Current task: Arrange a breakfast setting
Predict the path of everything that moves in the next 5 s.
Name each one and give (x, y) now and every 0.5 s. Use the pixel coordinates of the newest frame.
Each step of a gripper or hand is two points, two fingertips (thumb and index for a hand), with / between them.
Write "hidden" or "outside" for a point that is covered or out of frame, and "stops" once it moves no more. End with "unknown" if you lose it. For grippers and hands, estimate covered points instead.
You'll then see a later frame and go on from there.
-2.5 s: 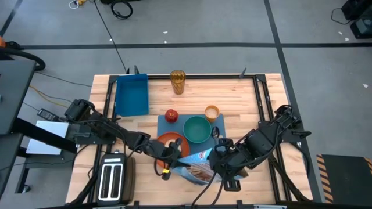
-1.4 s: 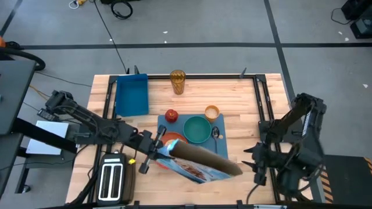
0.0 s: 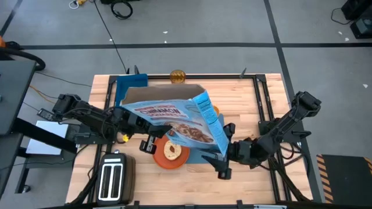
light blue cinnamon granola bag: (179, 120) (179, 111) (180, 110) (181, 113) (193, 124) (205, 134) (215, 138) (219, 133) (224, 127) (220, 129) (206, 127)
robot's left gripper: (172, 126)/(172, 126) (174, 121)/(174, 121) (176, 119)/(176, 120) (182, 120)/(180, 130) (184, 124)/(180, 138) (175, 132)/(174, 144) (166, 146)/(165, 156) (164, 148)/(164, 158) (165, 140)/(166, 150) stops
robot's right gripper: (203, 155)/(206, 133) (206, 139)/(208, 118) (205, 131)/(206, 119) (208, 137)/(209, 127) (220, 143)/(222, 134) (234, 158)/(236, 148) (237, 157)/(238, 149) (250, 150)/(251, 142) (249, 139)/(250, 132) (244, 142)/(245, 135) (233, 147)/(232, 139)

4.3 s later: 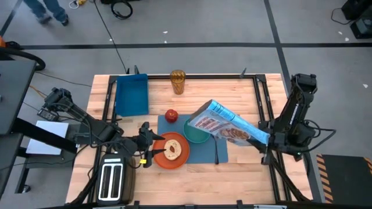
light blue cinnamon granola bag: (225, 124) (212, 135) (201, 118) (212, 112) (226, 111) (223, 118) (217, 121) (213, 121) (209, 121) (206, 122) (202, 124)
robot's left gripper: (165, 140)/(166, 150) (166, 140)/(166, 150) (166, 141)/(167, 152) (167, 138)/(168, 148) (169, 138)/(170, 148) (179, 127)/(182, 136) (176, 118)/(178, 126) (173, 116)/(175, 125) (171, 117)/(173, 126) (169, 116)/(172, 125) (168, 116)/(170, 125)
robot's right gripper: (247, 140)/(248, 133) (237, 150)/(236, 142) (224, 127)/(223, 119) (235, 112)/(235, 105) (246, 116)/(245, 110) (244, 122)/(243, 115) (240, 123)/(238, 116) (235, 122)/(233, 116) (232, 123)/(230, 116) (230, 122)/(227, 115) (226, 124)/(223, 118)

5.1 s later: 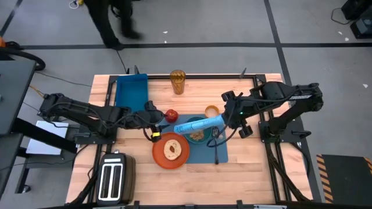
light blue cinnamon granola bag: (202, 124) (201, 125) (201, 126) (200, 127) (205, 126) (210, 124) (212, 124) (206, 124) (209, 120) (219, 118) (228, 113)
robot's left gripper: (167, 116)/(170, 125) (166, 116)/(168, 125) (166, 116)/(169, 125) (166, 116)/(169, 125) (166, 116)/(169, 125) (165, 116)/(167, 126) (166, 116)/(168, 125) (166, 117)/(167, 126) (167, 117)/(168, 128) (175, 122)/(175, 133) (176, 123)/(177, 134)
robot's right gripper: (225, 124)/(222, 117) (224, 123)/(221, 117) (224, 124)/(221, 117) (223, 126)/(220, 119) (225, 125)/(222, 118) (236, 123)/(234, 116) (237, 126)/(235, 119) (229, 126)/(227, 119) (233, 123)/(230, 116) (239, 120)/(237, 113) (250, 119)/(249, 113)

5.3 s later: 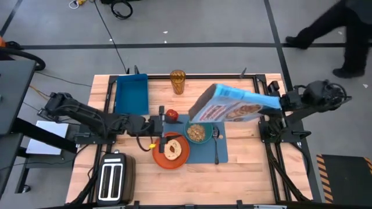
light blue cinnamon granola bag: (231, 105) (218, 103) (210, 101) (207, 98) (204, 97) (204, 94) (203, 92) (201, 92) (202, 93) (202, 93) (205, 92)
passerby's hand: outside outside outside (163, 11)/(167, 14) (112, 16)/(117, 19) outside outside outside outside outside outside
robot's left gripper: (183, 123)/(183, 135) (195, 108)/(195, 122) (194, 106)/(193, 115) (189, 106)/(189, 106) (186, 105)/(186, 105) (186, 104)/(186, 104) (187, 102)/(187, 102) (184, 102)/(184, 102) (183, 101)/(183, 102) (185, 102)/(185, 103) (190, 105)/(190, 105)
robot's right gripper: (257, 113)/(255, 106) (243, 116)/(242, 108) (234, 113)/(234, 104) (234, 117)/(234, 100) (243, 122)/(240, 103) (241, 113)/(241, 97) (240, 100)/(243, 87) (235, 107)/(237, 93) (239, 104)/(240, 93) (244, 106)/(245, 93) (248, 101)/(248, 92)

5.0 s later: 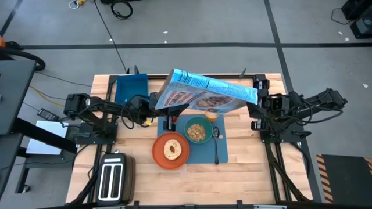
light blue cinnamon granola bag: (205, 92) (207, 95) (209, 96) (218, 101) (226, 111) (226, 119) (214, 121) (206, 121) (203, 122) (207, 122) (215, 120)
robot's left gripper: (190, 105)/(190, 105) (192, 105)/(192, 105) (194, 106)/(194, 106) (194, 104)/(194, 111) (177, 116)/(176, 125) (177, 117)/(177, 125) (173, 116)/(173, 124) (167, 115)/(168, 124) stops
robot's right gripper: (248, 101)/(248, 92) (242, 100)/(242, 94) (242, 103)/(242, 94) (243, 103)/(243, 102) (257, 102)/(256, 101) (243, 116)/(243, 115) (227, 118)/(227, 117) (216, 117)/(216, 116) (214, 118)/(213, 117) (211, 120)/(210, 119) (220, 115)/(220, 115)

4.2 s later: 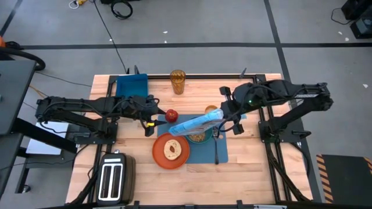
light blue cinnamon granola bag: (202, 122) (210, 121) (218, 119) (227, 118) (232, 114) (229, 107) (228, 101) (229, 99) (231, 98) (231, 100) (227, 99)
robot's left gripper: (166, 114)/(167, 123) (167, 114)/(167, 122) (168, 117)/(168, 126) (179, 121)/(178, 130) (193, 126)/(193, 135) (201, 105)/(201, 117) (208, 109)/(206, 121) (208, 98)/(208, 110) (211, 105)/(208, 117) (212, 96)/(212, 107) (213, 98)/(211, 111)
robot's right gripper: (213, 118)/(212, 117) (211, 119)/(211, 118) (229, 113)/(229, 112) (246, 111)/(246, 110) (260, 111)/(259, 110) (260, 107)/(260, 106) (264, 102)/(264, 101) (258, 106)/(257, 105) (260, 104)/(260, 103) (254, 108)/(254, 107) (248, 108)/(248, 106)

